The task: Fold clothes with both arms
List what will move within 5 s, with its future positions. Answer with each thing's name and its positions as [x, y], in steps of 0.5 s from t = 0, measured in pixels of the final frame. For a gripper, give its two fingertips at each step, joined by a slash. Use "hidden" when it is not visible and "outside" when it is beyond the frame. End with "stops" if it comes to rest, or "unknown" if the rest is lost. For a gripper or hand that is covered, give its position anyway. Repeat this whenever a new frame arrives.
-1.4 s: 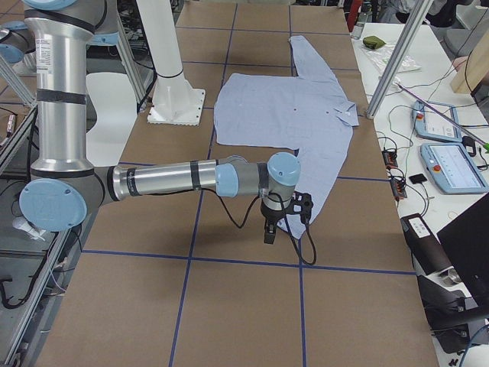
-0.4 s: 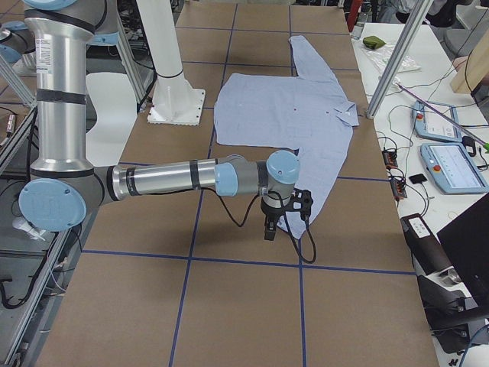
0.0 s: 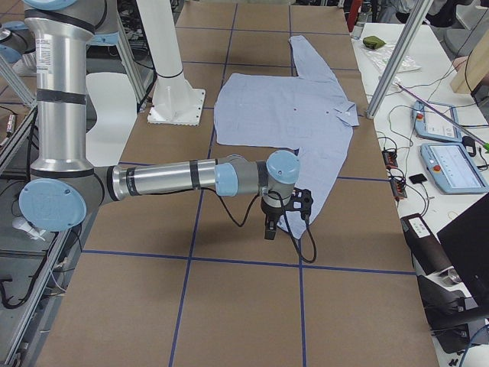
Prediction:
light blue long-sleeved shirt: [292, 124] [292, 124] [292, 124] [292, 124] [292, 124] [292, 124] [292, 124] [292, 124] [291, 119] [290, 114] [289, 111]
robot's right gripper: [270, 211]/[268, 236] [274, 208]/[270, 231] [285, 211]/[279, 232] [285, 211]/[278, 229] [282, 213]/[275, 230] [281, 217]/[278, 226] [282, 218]/[279, 224] [284, 216]/[284, 216] [302, 172]/[302, 172] [306, 115]/[306, 115] [312, 82]/[312, 82]

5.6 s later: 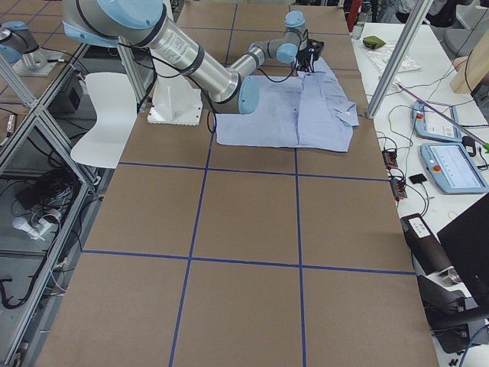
robot's left gripper: outside outside [285, 0]/[283, 6] [289, 20]/[290, 25] [295, 27]/[295, 31] [294, 33]/[294, 36] [292, 35]/[292, 39] [292, 37]/[292, 40] [293, 39]/[293, 39] [302, 37]/[302, 37] [308, 46]/[308, 46]
robot's right gripper: [307, 72]/[307, 72] [306, 71]/[304, 74] [307, 59]/[299, 72] [307, 67]/[299, 81] [306, 75]/[297, 91] [306, 79]/[297, 94] [306, 79]/[297, 94] [306, 80]/[297, 95] [306, 80]/[296, 95] [304, 85]/[294, 101] [304, 104]/[296, 121]

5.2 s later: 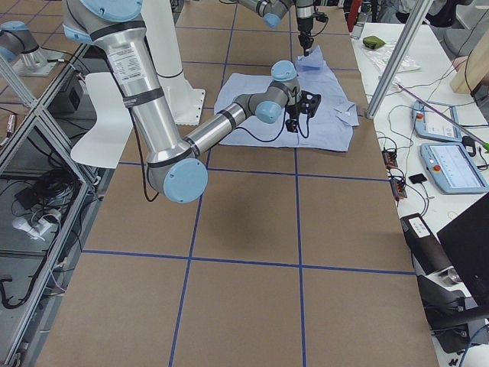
robot's left gripper: [306, 56]/[306, 56] [305, 82]/[305, 82] [305, 95]/[305, 95] [302, 102]/[302, 102] [299, 108]/[299, 108] [297, 109]/[300, 110] [289, 100]/[295, 101] [279, 82]/[281, 83] [277, 73]/[279, 74] stops
robot's right gripper: [304, 114]/[296, 131] [301, 129]/[294, 147] [300, 135]/[293, 152] [297, 143]/[290, 160] [293, 146]/[286, 163] [292, 147]/[284, 165] [283, 139]/[274, 156] [251, 132]/[240, 147] [225, 133]/[213, 146] stops

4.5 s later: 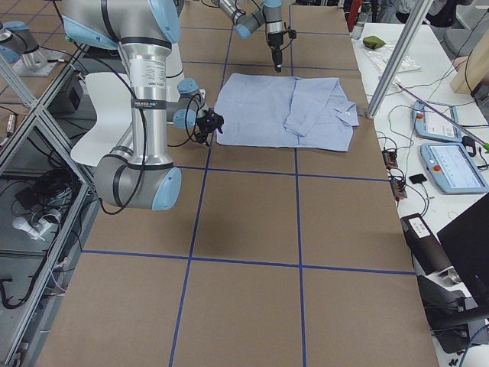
robot's right gripper: [221, 134]/[209, 146] [221, 133]/[210, 144] [222, 135]/[212, 145] [222, 137]/[217, 142] [220, 140]/[220, 140] [222, 137]/[217, 142] [225, 133]/[215, 141] [227, 136]/[218, 143] stops

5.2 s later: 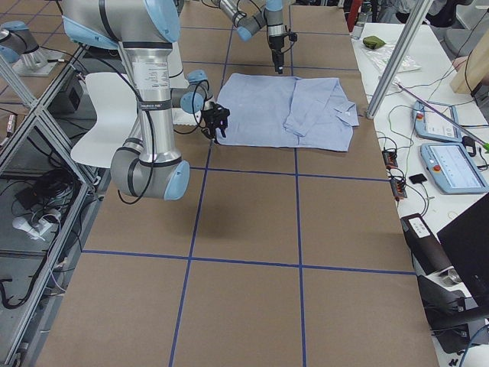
robot's left gripper: [277, 72]/[280, 75] [277, 72]/[280, 75] [277, 72]/[280, 75] [277, 72]/[280, 74] [265, 63]/[268, 66] [244, 68]/[248, 72] [235, 71]/[238, 76] stops

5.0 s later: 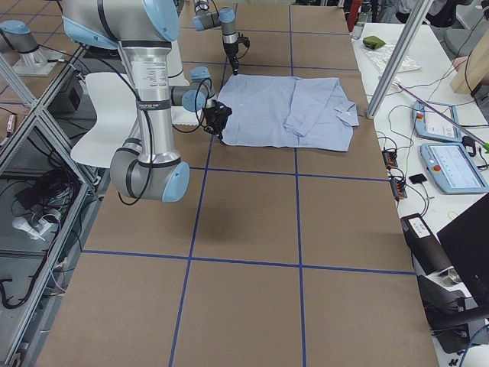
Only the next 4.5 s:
light blue long-sleeved shirt: [286, 112] [286, 112] [284, 110] [280, 108] [279, 106] [278, 104] [289, 103] [296, 104] [301, 104] [306, 105]
robot's left gripper: [235, 74]/[236, 75] [235, 73]/[235, 73] [234, 71]/[234, 71] [230, 64]/[230, 64] [219, 59]/[219, 59] [229, 49]/[229, 49] [257, 36]/[257, 36] [283, 31]/[283, 31] [298, 34]/[298, 34] [309, 45]/[309, 45]
robot's right gripper: [221, 139]/[221, 139] [221, 139]/[221, 139] [222, 138]/[222, 138] [220, 136]/[220, 136] [211, 130]/[211, 131] [228, 116]/[227, 116] [256, 98]/[256, 98] [276, 94]/[276, 94] [298, 103]/[298, 103] [315, 116]/[315, 116]

